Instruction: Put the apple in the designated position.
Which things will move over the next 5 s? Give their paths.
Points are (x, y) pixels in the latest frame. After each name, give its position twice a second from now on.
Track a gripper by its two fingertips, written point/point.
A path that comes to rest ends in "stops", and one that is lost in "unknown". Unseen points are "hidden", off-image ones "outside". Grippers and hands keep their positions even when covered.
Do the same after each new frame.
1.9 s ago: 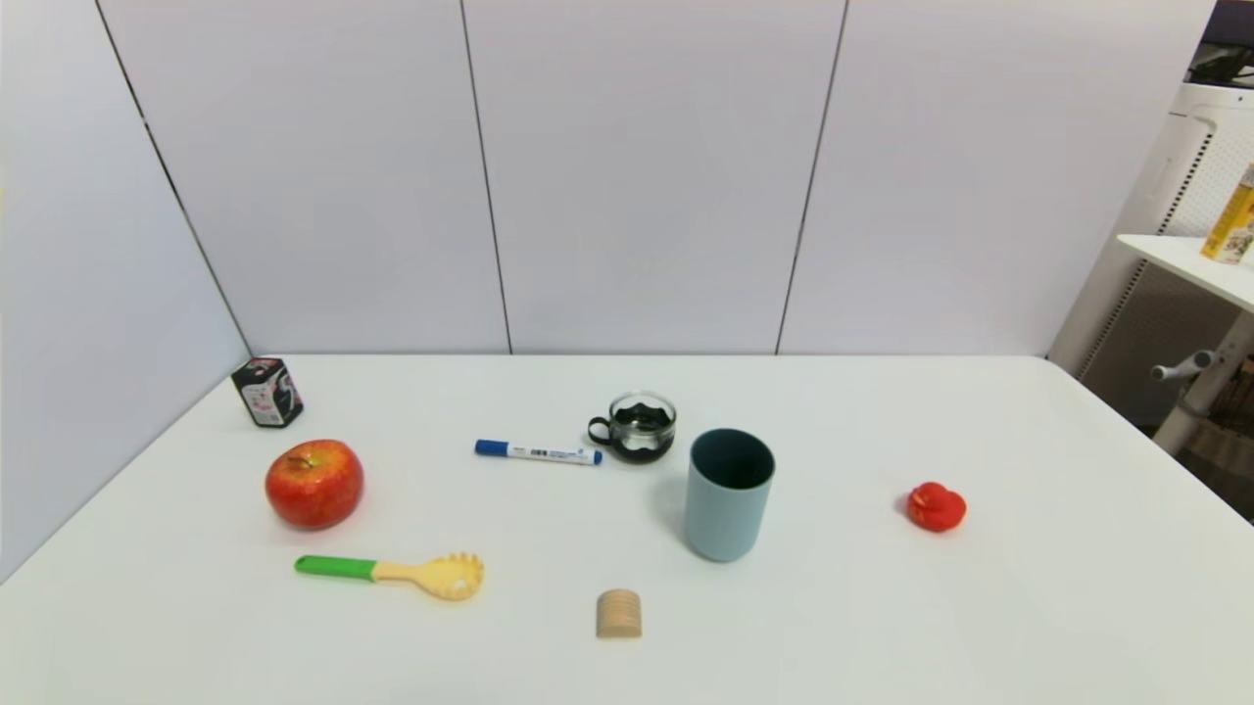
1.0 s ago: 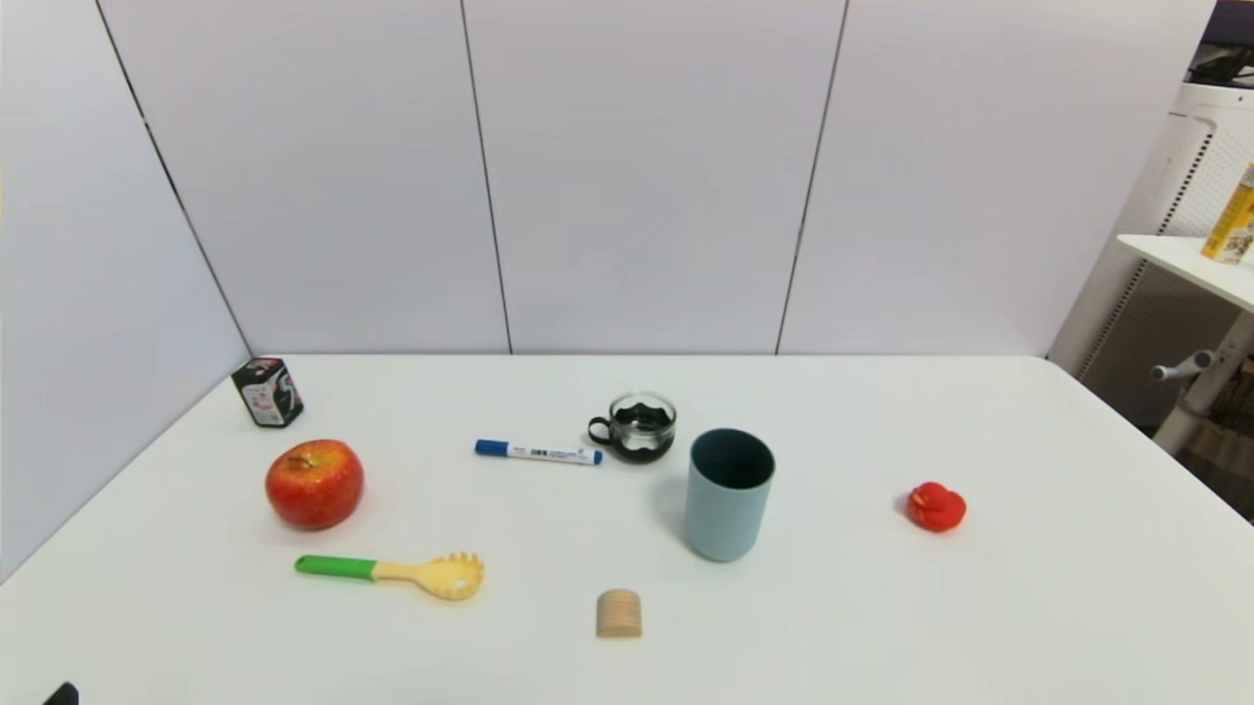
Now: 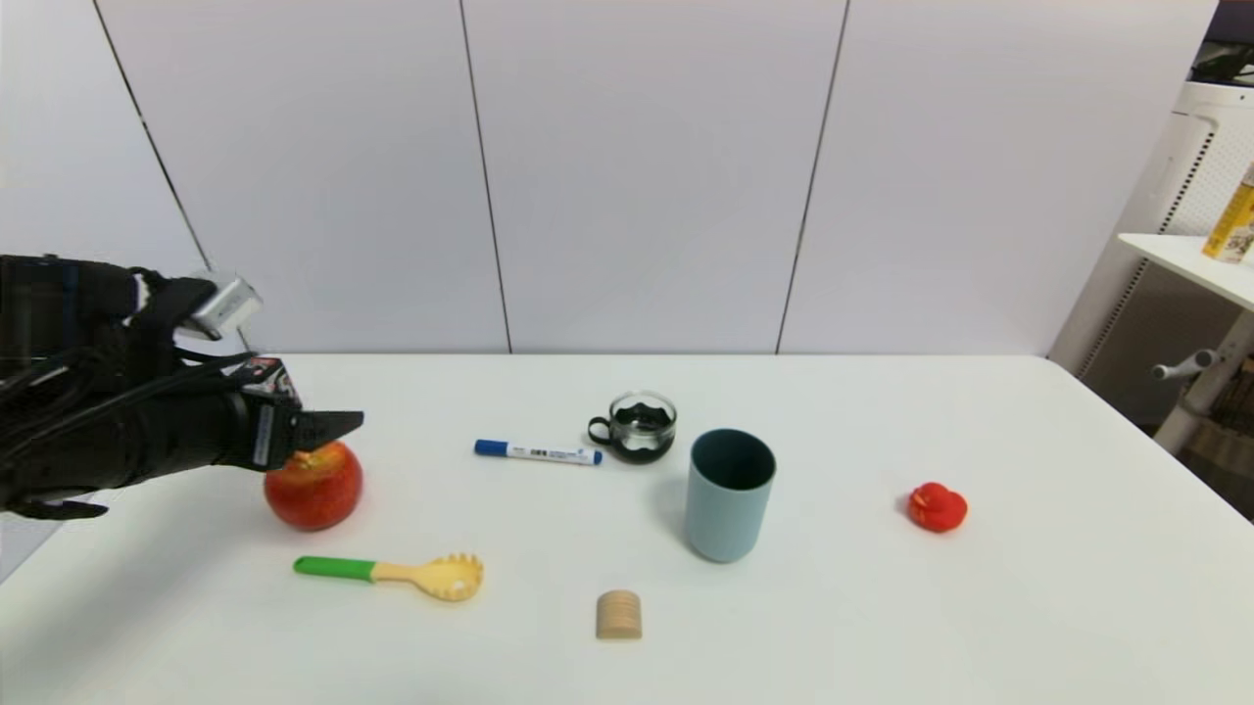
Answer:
red apple: (313, 484) (313, 489) (315, 492) (316, 494) (316, 497) (354, 390) (550, 259) (837, 284) hidden hidden hidden
robot's left gripper: (259, 402)/(357, 422) (305, 451)/(390, 467) (299, 469)/(384, 483) (278, 475)/(362, 488) (285, 492)/(349, 503) (324, 379)/(385, 391) (521, 237)/(583, 250) (795, 265)/(900, 252) (888, 424)/(1013, 415) (857, 507)/(957, 516) (781, 511)/(860, 521)

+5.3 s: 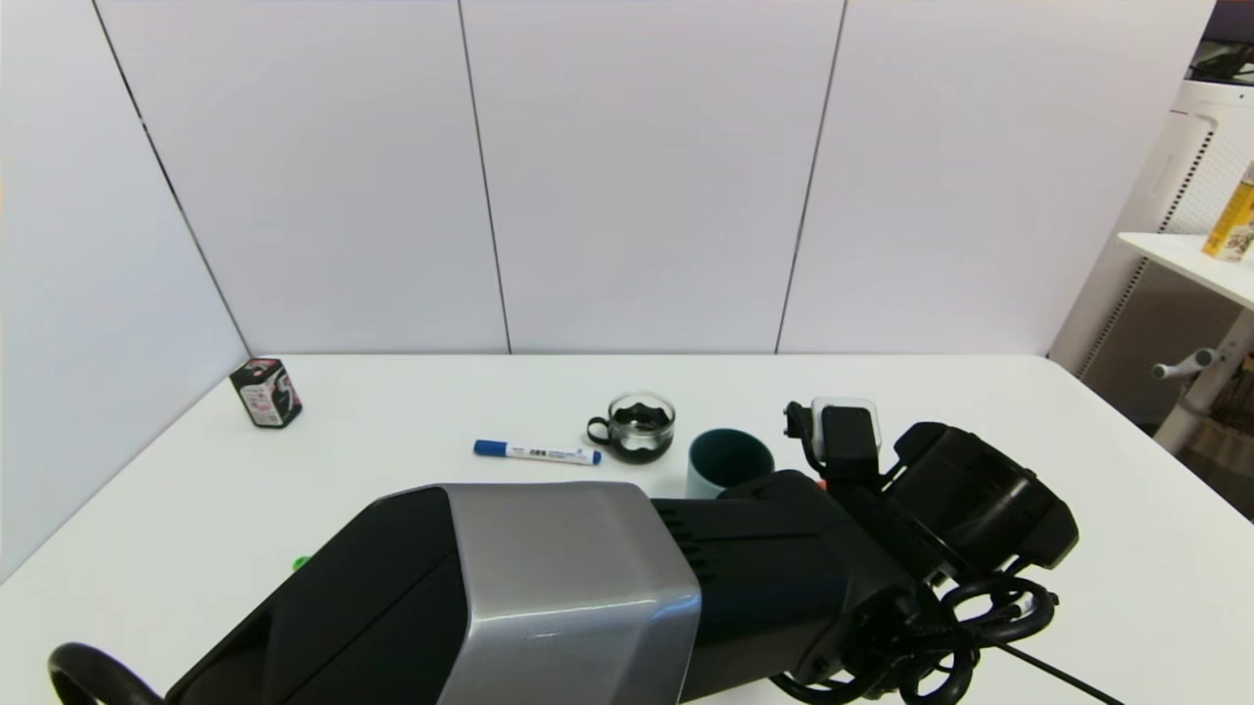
robot's left gripper: (774, 504)/(851, 515) (786, 488)/(864, 501) (784, 482)/(873, 499) (778, 474)/(882, 494) (789, 414)/(918, 442) (800, 327)/(946, 348) (654, 261)/(740, 280) (450, 258)/(526, 281) (173, 293)/(302, 330) outside/(30, 599) outside

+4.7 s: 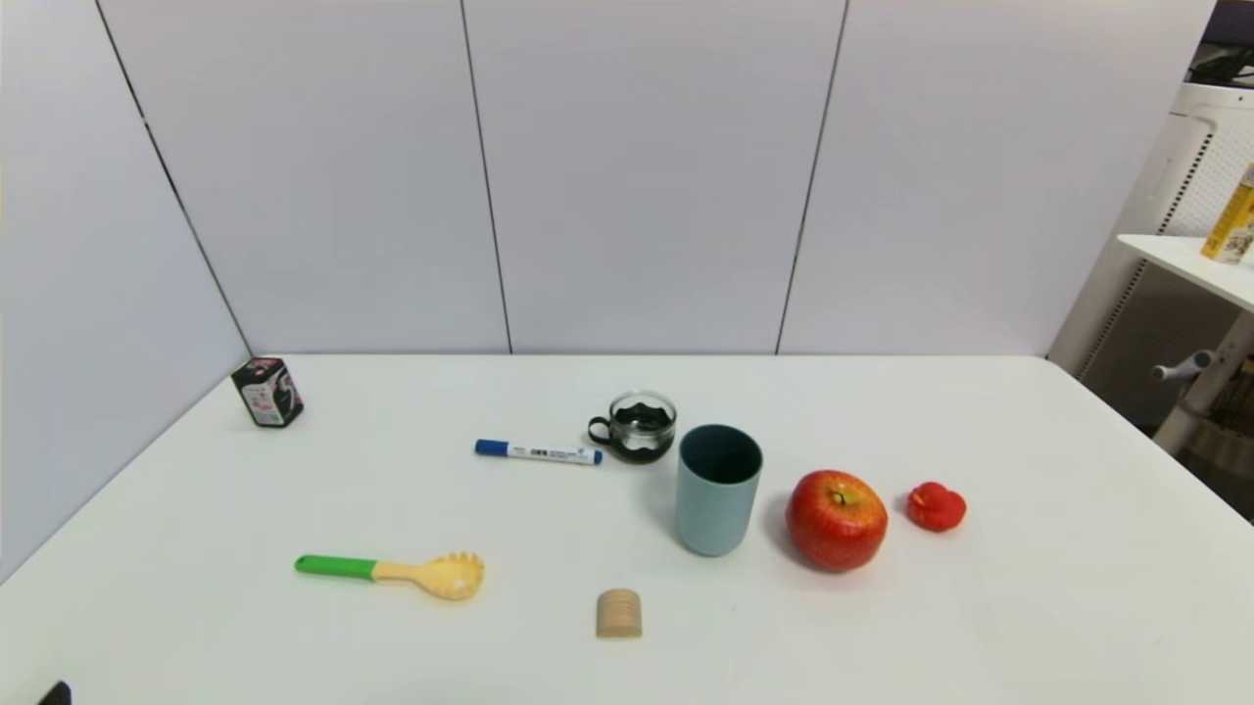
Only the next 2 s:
robot's left gripper: outside/(42, 697) outside outside stops

